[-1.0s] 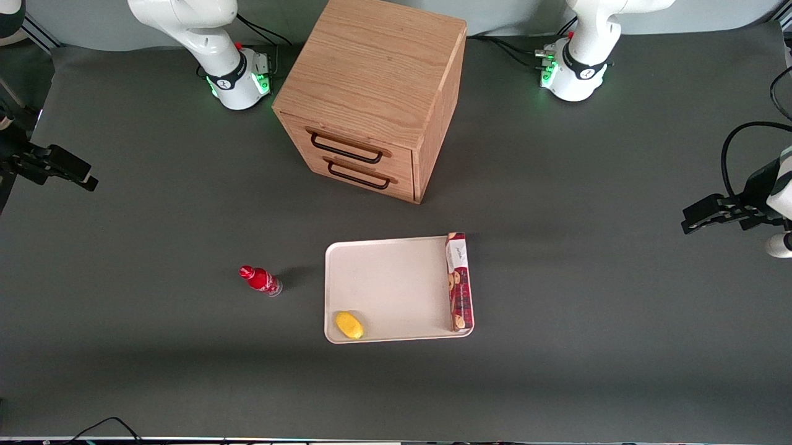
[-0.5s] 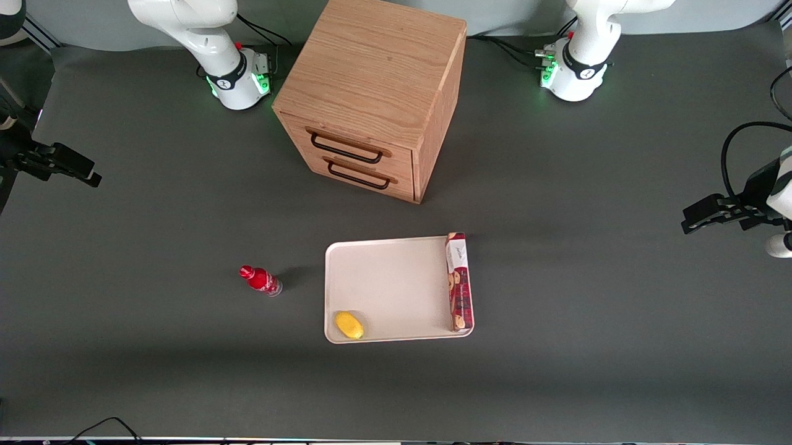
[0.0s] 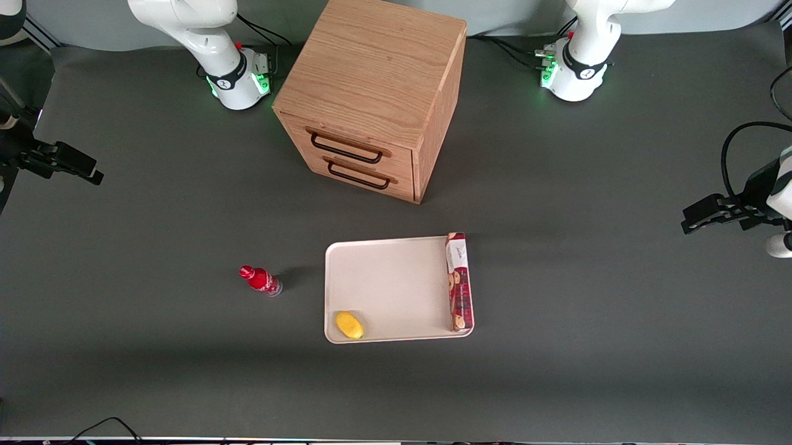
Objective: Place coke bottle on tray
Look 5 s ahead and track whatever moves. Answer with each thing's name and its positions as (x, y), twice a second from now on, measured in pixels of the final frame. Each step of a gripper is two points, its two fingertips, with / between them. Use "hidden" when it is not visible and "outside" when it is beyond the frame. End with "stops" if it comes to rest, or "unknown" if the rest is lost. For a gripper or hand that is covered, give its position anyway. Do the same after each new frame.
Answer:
red coke bottle: (262, 281) (262, 281) (262, 281) (262, 281) (262, 281) (262, 281) (262, 281) (262, 281) (262, 281) (260, 280) (240, 271)
gripper: (55, 175)/(100, 181) (77, 176)/(123, 178) (144, 176)/(192, 169) (177, 228)/(221, 222) (212, 261)/(252, 255) (225, 276)/(263, 268) (228, 275)/(264, 266) (232, 274)/(268, 266) (242, 273)/(261, 268) (245, 274)/(257, 270) (215, 257)/(229, 252)

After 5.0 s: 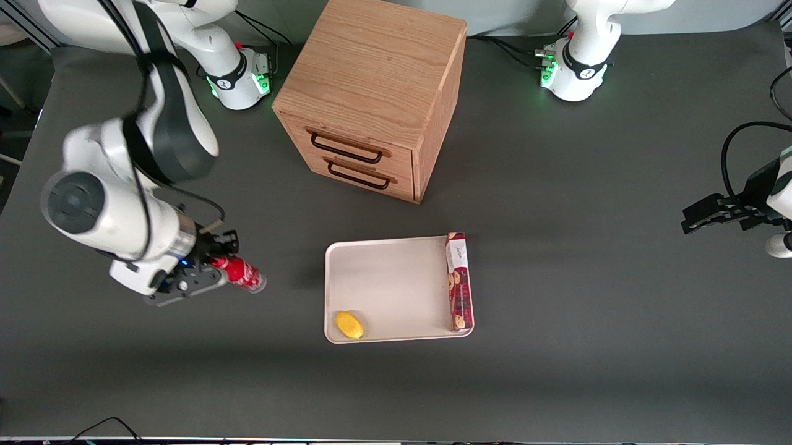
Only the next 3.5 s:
red coke bottle: (241, 273) (237, 251) (312, 256) (334, 275) stops
gripper: (218, 261)/(232, 256) (209, 236)/(224, 231) (299, 233)/(314, 228) (318, 263)/(331, 259) (322, 268)/(334, 265) (311, 270)/(344, 262) (232, 267)/(274, 261) (103, 198)/(145, 200)

